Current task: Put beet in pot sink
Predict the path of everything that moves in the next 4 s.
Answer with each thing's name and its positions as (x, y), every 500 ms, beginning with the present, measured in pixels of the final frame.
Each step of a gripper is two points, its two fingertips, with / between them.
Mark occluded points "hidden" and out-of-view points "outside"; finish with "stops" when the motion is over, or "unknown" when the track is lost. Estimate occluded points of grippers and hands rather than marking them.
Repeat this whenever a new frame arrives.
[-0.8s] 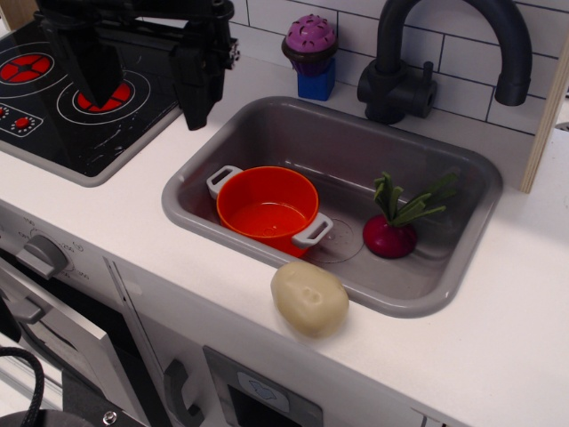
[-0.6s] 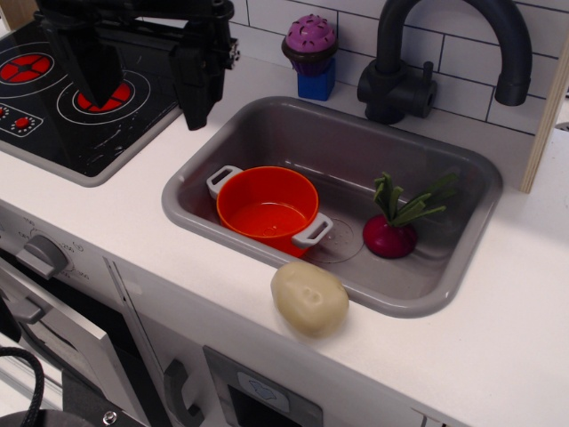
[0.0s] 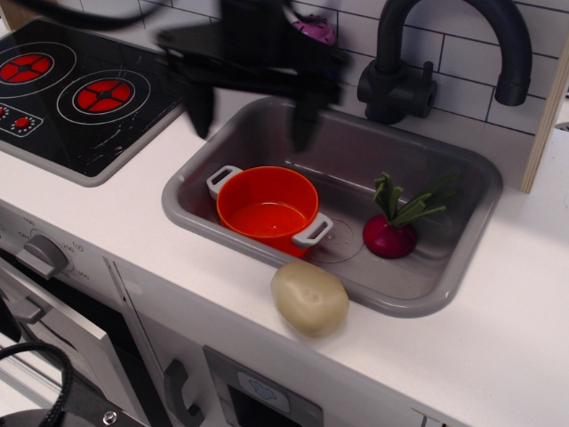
purple beet with green leaves: (397, 222) (397, 222) (397, 222) (395, 216) (381, 187) (366, 158) (309, 165) (256, 179) (268, 190)
black robot gripper: (203, 137)/(301, 149) (275, 171)/(363, 172) (325, 196)/(403, 188) (366, 199)/(425, 193) (358, 167)/(396, 164) (350, 135)/(367, 134) (290, 143)/(304, 142) (235, 157)/(249, 156) (236, 152)/(268, 146)

